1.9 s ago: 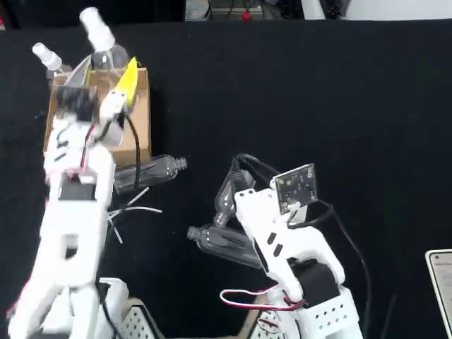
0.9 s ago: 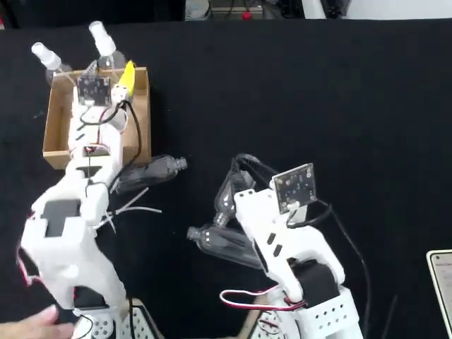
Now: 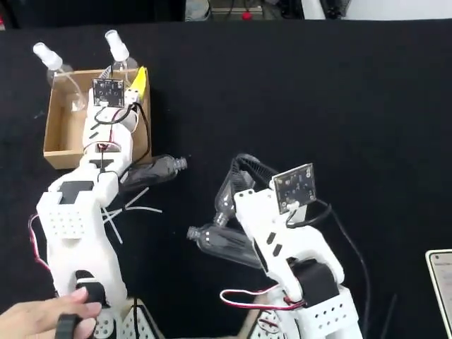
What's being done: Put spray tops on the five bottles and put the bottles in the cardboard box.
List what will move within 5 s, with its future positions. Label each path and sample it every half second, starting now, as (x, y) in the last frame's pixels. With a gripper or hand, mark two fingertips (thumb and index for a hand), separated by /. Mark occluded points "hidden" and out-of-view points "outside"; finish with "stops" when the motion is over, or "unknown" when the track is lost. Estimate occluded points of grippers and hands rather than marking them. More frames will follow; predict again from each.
left gripper: (111, 66)/(143, 67) (111, 60)/(144, 61) (112, 59)/(144, 60) (112, 59)/(144, 60) (113, 60)/(149, 61) (111, 61)/(150, 62) (103, 61)/(146, 62) (97, 90)/(146, 93) (90, 137)/(141, 144) (108, 171)/(156, 184) (129, 170)/(167, 194)
right gripper: (234, 159)/(239, 156) (234, 159)/(239, 156) (234, 159)/(239, 156) (234, 159)/(239, 156) (234, 159)/(239, 156) (234, 159)/(239, 156) (233, 161)/(238, 158) (231, 158)/(236, 155) (230, 158)/(235, 155) (230, 158)/(235, 155) (246, 151)/(251, 149)
human hand: (85, 290)/(101, 307) (87, 284)/(100, 299) (85, 282)/(99, 297) (85, 282)/(98, 296) (79, 282)/(93, 296) (66, 298)/(80, 313) outside outside outside outside outside

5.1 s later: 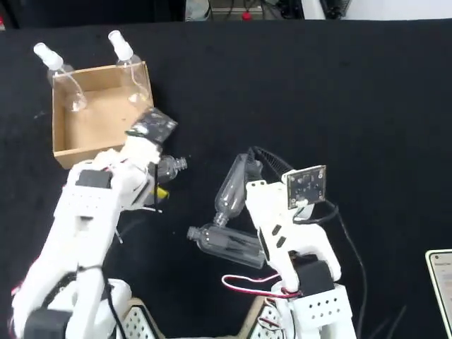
clear plastic bottle: (148, 174) (152, 173) (154, 173) (158, 177) (159, 181) (158, 184) (156, 182) (154, 174) (137, 172) (61, 196) (14, 216)
left gripper: (133, 168)/(169, 195) (136, 166)/(164, 194) (140, 164)/(168, 192) (153, 161)/(179, 185) (159, 161)/(184, 183) (159, 164)/(182, 186) (157, 160)/(181, 183) (155, 148)/(181, 172) (138, 149)/(167, 171) (61, 199)/(97, 209) (15, 230)/(55, 231)
right gripper: (250, 150)/(255, 147) (250, 150)/(255, 147) (250, 150)/(255, 147) (250, 150)/(255, 147) (250, 150)/(255, 147) (250, 150)/(255, 147) (250, 150)/(255, 147) (250, 150)/(255, 147) (242, 156)/(247, 153) (201, 189)/(206, 185) (159, 216)/(166, 206)

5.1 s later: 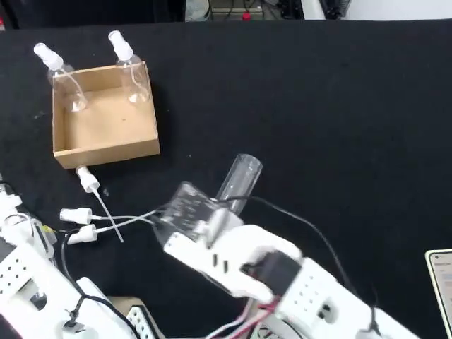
clear plastic bottle: (13, 219) hidden hidden hidden hidden hidden hidden (62, 203) (105, 195) (157, 187) (159, 194)
white spray top: (95, 194) (95, 194) hidden (97, 195) (101, 197) (104, 198) (117, 176) (206, 145) (291, 164) (328, 194) (319, 195)
white spray top: (98, 230) (98, 230) (98, 230) (98, 230) (98, 231) (97, 233) (97, 243) (97, 251) stops
left gripper: (14, 230)/(54, 230) (0, 247)/(23, 234) (0, 264)/(4, 244) (0, 267)/(4, 246) (0, 267)/(4, 246) (0, 267)/(4, 246) (0, 262)/(7, 242) (28, 218)/(56, 209) (91, 181)/(130, 182) (145, 168)/(182, 174) (145, 174)/(182, 180)
right gripper: (150, 220)/(158, 208) (100, 215)/(115, 192) (85, 203)/(102, 180) (83, 195)/(98, 178) (86, 192)/(97, 181) (90, 193)/(99, 184) (99, 167)/(109, 159) (191, 131)/(205, 125) (282, 150)/(297, 149) (322, 182)/(337, 184) (313, 183)/(327, 184)

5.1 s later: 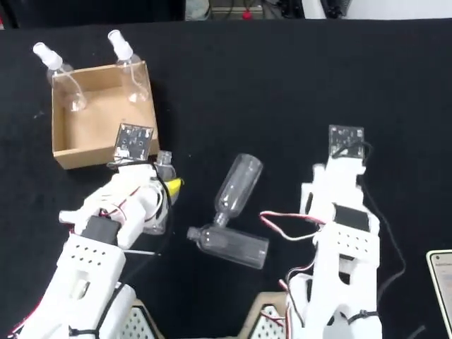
clear plastic bottle: (159, 195) (160, 195) (160, 195) (160, 195) (160, 195) (160, 195) (160, 195) (160, 195) (159, 195) (158, 191) (156, 178)
white spray top: (317, 196) (325, 203) (323, 197) (320, 203) (314, 197) hidden hidden hidden hidden (270, 132) (232, 80)
left gripper: (145, 175)/(182, 181) (146, 175)/(183, 181) (146, 175)/(183, 181) (146, 175)/(183, 181) (146, 175)/(183, 181) (146, 175)/(183, 181) (146, 175)/(183, 181) (146, 175)/(183, 181) (146, 175)/(182, 181) (144, 171)/(180, 178) (142, 160)/(179, 166)
right gripper: (311, 183)/(326, 184) (319, 191)/(333, 192) (317, 182)/(330, 183) (315, 188)/(328, 189) (307, 184)/(320, 183) (293, 173)/(305, 168) (286, 178)/(297, 170) (286, 177)/(297, 170) (291, 165)/(303, 159) (261, 114)/(278, 114) (224, 62)/(246, 68)

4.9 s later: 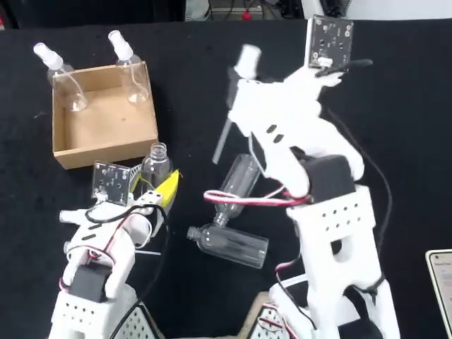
clear plastic bottle: (155, 182) (156, 162) stops
white spray top: (239, 86) (202, 55) (169, 49) (165, 62) (164, 91) (158, 116) (155, 129) stops
left gripper: (142, 165)/(179, 171) (141, 143)/(179, 148) stops
right gripper: (232, 69)/(253, 75) (193, 38)/(217, 42) (158, 34)/(184, 36) (152, 49)/(177, 44) (151, 80)/(175, 74) (144, 104)/(170, 96) (149, 109)/(177, 97) (163, 80)/(172, 78) (159, 89)/(167, 86) (157, 104)/(164, 101) (179, 114)/(186, 110)

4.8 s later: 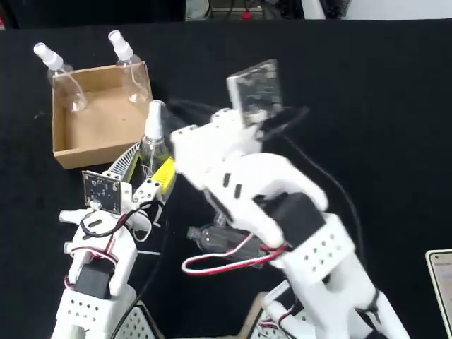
clear plastic bottle: (155, 161) (154, 160) (124, 140) (98, 126) (88, 125) (83, 117) (93, 106) (95, 93) (93, 92) (91, 93) (91, 87)
white spray top: (154, 131) (153, 130) (116, 118) (85, 110) (74, 110) (68, 102) (83, 82) (88, 71) (87, 71) (85, 72) (86, 65)
left gripper: (140, 143)/(178, 148) (139, 142)/(177, 147) (101, 124)/(144, 123) (69, 113)/(116, 106) (58, 113)/(105, 105) (53, 107)/(101, 98) (71, 94)/(112, 86) (77, 83)/(114, 76) (76, 82)/(111, 75) (75, 83)/(108, 75) (76, 77)/(109, 70)
right gripper: (162, 105)/(169, 101) (205, 127)/(211, 124) (221, 136)/(228, 133) (221, 136)/(227, 133) (221, 136)/(227, 133) (221, 136)/(227, 133) (221, 136)/(227, 133) (221, 136)/(227, 133) (219, 138)/(225, 136) (216, 140)/(222, 138) (213, 142)/(219, 140)

